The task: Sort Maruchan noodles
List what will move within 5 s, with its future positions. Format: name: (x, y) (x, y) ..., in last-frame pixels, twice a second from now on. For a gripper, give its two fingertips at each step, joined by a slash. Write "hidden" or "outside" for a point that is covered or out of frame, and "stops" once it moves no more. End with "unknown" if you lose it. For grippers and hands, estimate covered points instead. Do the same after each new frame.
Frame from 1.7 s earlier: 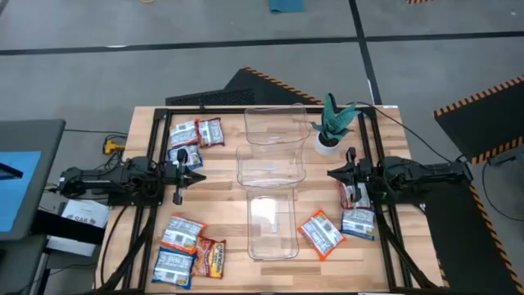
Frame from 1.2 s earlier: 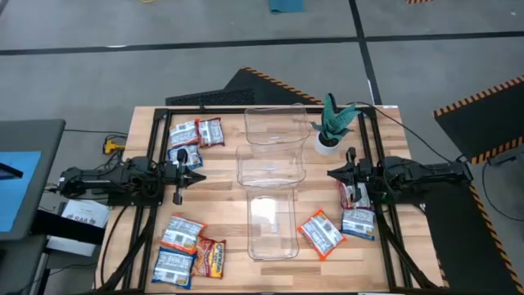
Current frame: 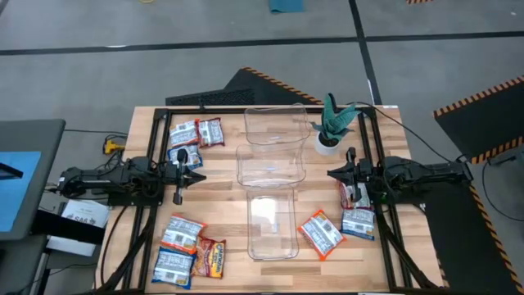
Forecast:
robot's left gripper: (206, 178)/(206, 178) (206, 178)/(206, 178) (206, 178)/(206, 178) (206, 178)/(206, 178) (206, 178)/(206, 178) (206, 178)/(206, 178) (205, 165)/(205, 167) (198, 126)/(208, 136) (206, 133)/(213, 144) (211, 132)/(213, 144) (207, 130)/(209, 143)

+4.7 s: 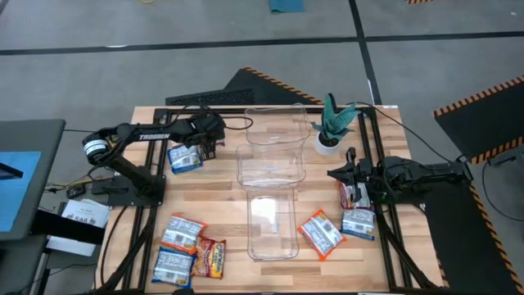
dark red noodle packet: (210, 133) (211, 133) (211, 132) (212, 131) (213, 130) (214, 130) (214, 130) (215, 125) (232, 112) (269, 119) (268, 127)
robot's left gripper: (209, 130)/(211, 142) (204, 132)/(205, 144) (205, 131)/(206, 142) (206, 134)/(206, 134) (207, 131)/(207, 131) (209, 131)/(212, 142) (207, 130)/(208, 141) (209, 131)/(209, 132) (228, 123)/(228, 123) (262, 127)/(262, 127) (258, 131)/(259, 133)

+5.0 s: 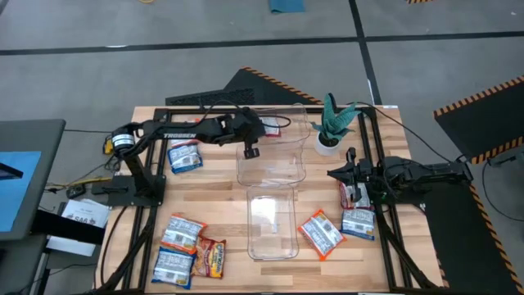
dark red noodle packet: (268, 127) (264, 135) stops
robot's left gripper: (258, 131)/(259, 133) (258, 120)/(261, 130) (249, 134)/(251, 147) (228, 150)/(229, 164) (228, 156)/(227, 170) (227, 151)/(229, 164) stops
robot's right gripper: (328, 174)/(328, 173) (328, 174)/(328, 173) (328, 174)/(328, 173) (330, 170)/(330, 169) (332, 162)/(332, 158) (324, 171)/(326, 163) (330, 178)/(336, 171) (332, 182)/(339, 176) (338, 184)/(343, 178) (341, 184)/(345, 178) (345, 181)/(345, 181)

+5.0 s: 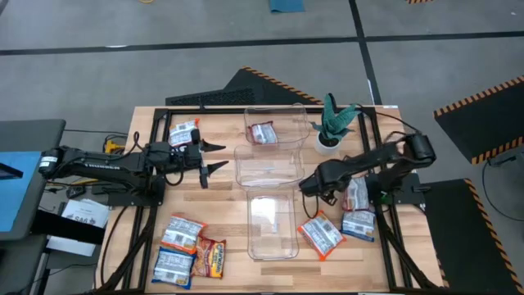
dark red noodle packet: (355, 193) (329, 187) (287, 144) (285, 126) (289, 127) (283, 129) (278, 130) stops
robot's left gripper: (226, 147)/(228, 160) (225, 147)/(228, 160) (225, 146)/(228, 159) (225, 146)/(228, 159) (225, 146)/(228, 159) (224, 146)/(227, 159) (208, 145)/(210, 158) (219, 181)/(213, 193) (219, 224)/(211, 235) (226, 233)/(218, 243) (224, 240)/(216, 250)
robot's right gripper: (345, 181)/(345, 181) (318, 166)/(318, 166) (280, 119)/(280, 119) (285, 107)/(285, 107) (287, 114)/(289, 112) (298, 124)/(303, 115) (291, 150)/(296, 139) (310, 185)/(313, 173) (315, 195)/(318, 183) stops

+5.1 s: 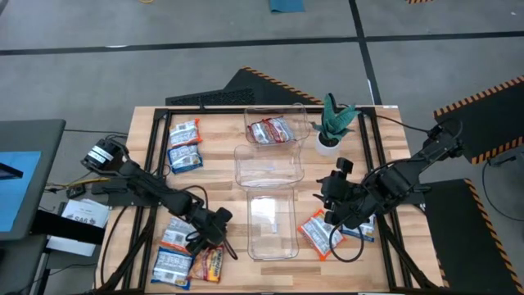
red and yellow Maruchan noodle packet: (207, 261) (216, 243) (220, 217) (230, 196) (232, 193) (232, 193) (231, 194) (227, 200) stops
robot's left gripper: (224, 240)/(217, 248) (223, 228)/(223, 228) (218, 210)/(218, 210) (229, 166)/(229, 166) (225, 170)/(224, 175) (230, 172)/(226, 184) (229, 170)/(225, 182) (226, 175)/(221, 186) (227, 183)/(228, 193) (227, 178)/(232, 186) (226, 173)/(231, 181)

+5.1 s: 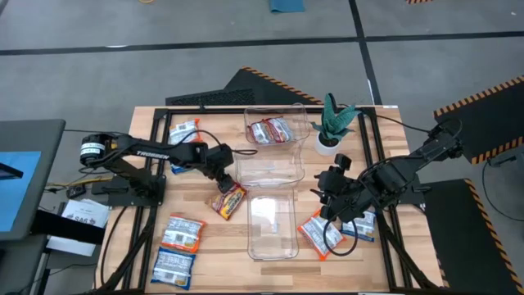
red and yellow Maruchan noodle packet: (226, 199) (225, 200) (222, 197) (221, 172) (239, 144) (268, 124) (265, 125) (265, 128) stops
robot's left gripper: (225, 174)/(231, 182) (225, 177)/(230, 184) (222, 180)/(222, 180) (216, 165)/(216, 165) (239, 127)/(239, 127) (264, 109)/(264, 109) (263, 109)/(263, 109) (266, 108)/(266, 109) (268, 103)/(272, 111) (241, 122)/(242, 131) (218, 150)/(217, 161)
robot's right gripper: (312, 190)/(315, 178) (311, 190)/(315, 178) (311, 190)/(315, 178) (311, 190)/(315, 178) (311, 190)/(315, 178) (311, 190)/(315, 178) (311, 190)/(315, 178) (311, 190)/(315, 178) (311, 188)/(314, 176) (313, 188)/(316, 177) (326, 203)/(333, 195)

